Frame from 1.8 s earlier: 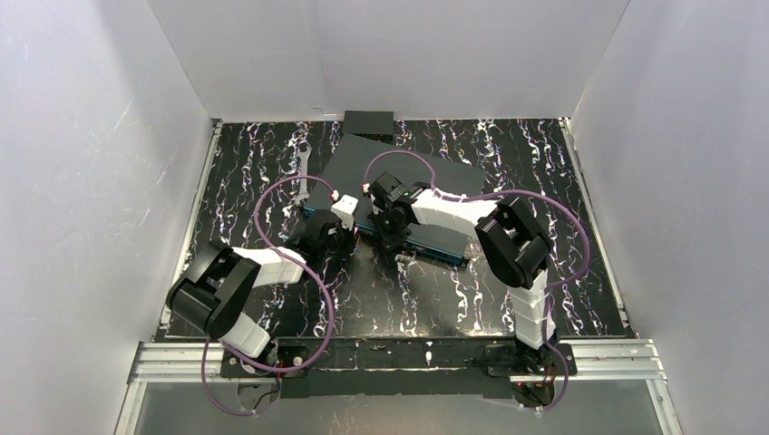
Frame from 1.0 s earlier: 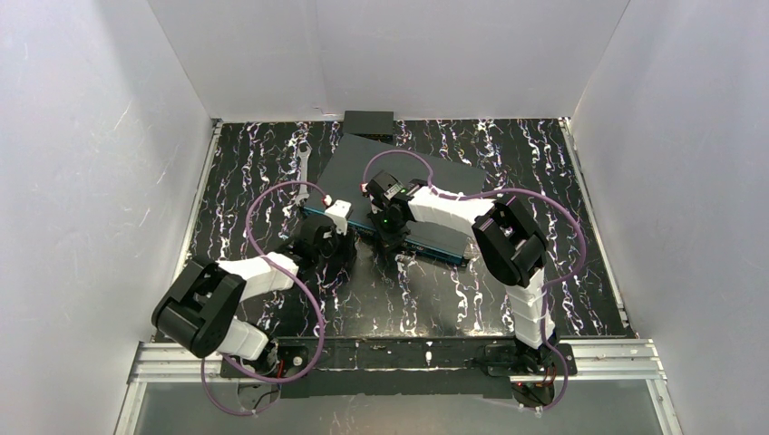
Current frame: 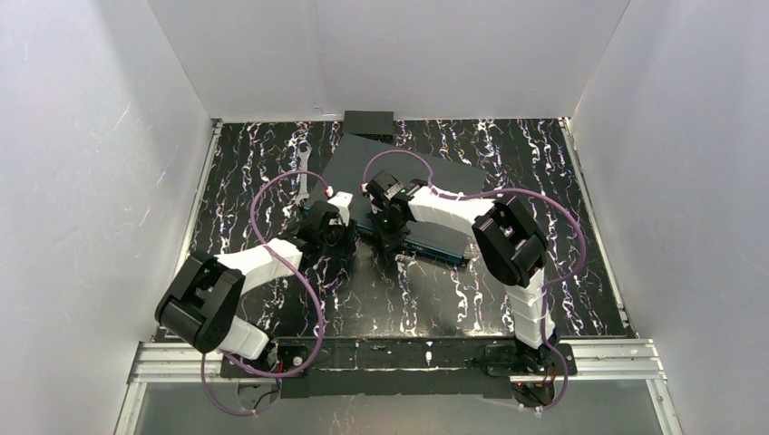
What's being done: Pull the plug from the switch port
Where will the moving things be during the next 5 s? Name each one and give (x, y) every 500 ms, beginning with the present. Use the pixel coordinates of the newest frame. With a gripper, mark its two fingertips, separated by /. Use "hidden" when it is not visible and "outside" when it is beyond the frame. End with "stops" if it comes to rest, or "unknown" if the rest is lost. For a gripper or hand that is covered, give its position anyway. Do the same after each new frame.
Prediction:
left gripper: (354, 243)/(347, 254) (341, 247)/(331, 254) (327, 251)/(316, 255) (321, 252)/(309, 258) (321, 252)/(308, 258) (318, 249)/(304, 255) (311, 247)/(299, 253) (315, 244)/(304, 251) (321, 240)/(311, 250) (326, 237)/(318, 249) (332, 234)/(326, 247)
right gripper: (382, 244)/(393, 249) (382, 244)/(393, 249) (382, 244)/(393, 248) (385, 230)/(395, 233) (397, 215)/(408, 217) (408, 216)/(419, 217) (408, 220)/(420, 221) (411, 222)/(423, 223) (414, 224)/(427, 225) (417, 226)/(430, 228) (420, 229)/(433, 230)

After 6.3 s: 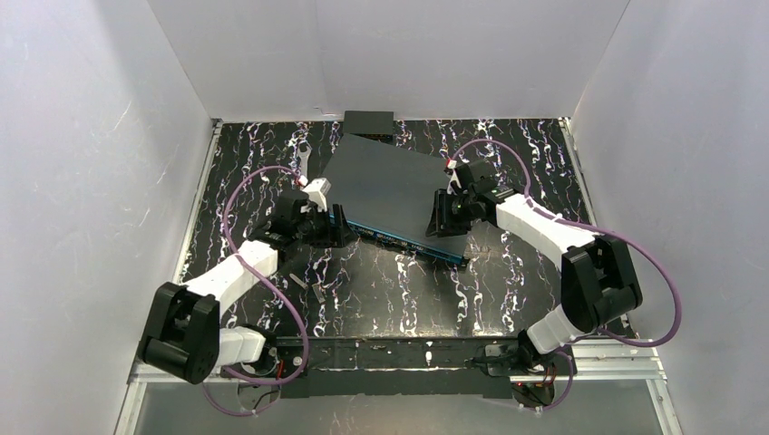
left gripper: (346, 226)/(344, 244) (353, 233)/(347, 248) (358, 236)/(351, 247) (362, 236)/(355, 245) (365, 236)/(359, 243) (368, 235)/(361, 242) (369, 235)/(362, 242) (364, 241)/(357, 249) (367, 237)/(361, 246) stops

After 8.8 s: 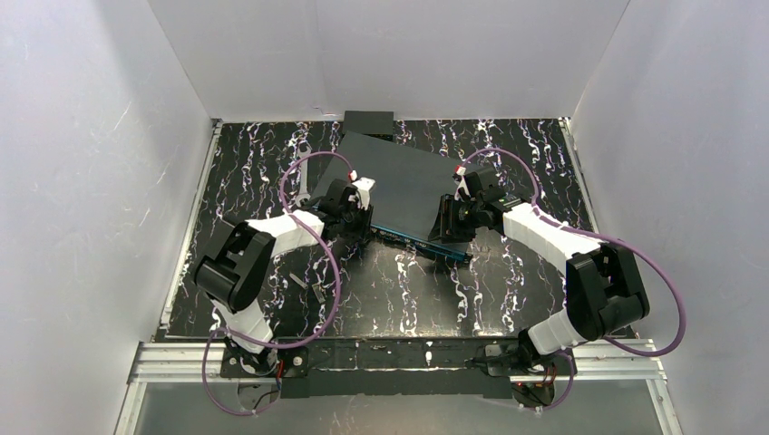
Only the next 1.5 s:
right gripper: (430, 239)/(443, 242) (423, 243)/(436, 246) (416, 247)/(428, 250) (411, 250)/(423, 252)

